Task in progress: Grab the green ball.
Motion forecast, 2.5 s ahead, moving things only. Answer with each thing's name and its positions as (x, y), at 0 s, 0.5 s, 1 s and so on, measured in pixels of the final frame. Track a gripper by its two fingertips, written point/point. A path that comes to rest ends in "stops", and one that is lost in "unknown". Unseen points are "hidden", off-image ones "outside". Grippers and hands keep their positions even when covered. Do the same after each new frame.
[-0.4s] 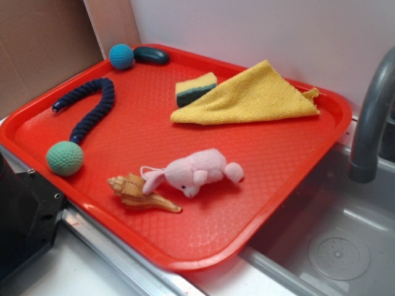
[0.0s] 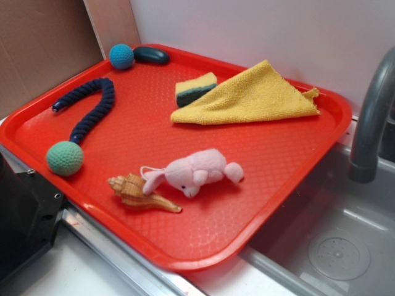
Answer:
green crocheted ball: (65, 158) (65, 158) (65, 158) (64, 158) (64, 137) (65, 94)
robot's right gripper: outside (36, 80)/(65, 97) (49, 127)/(77, 148) (60, 154)/(85, 175) (57, 160)/(73, 173) (59, 92)/(72, 101)

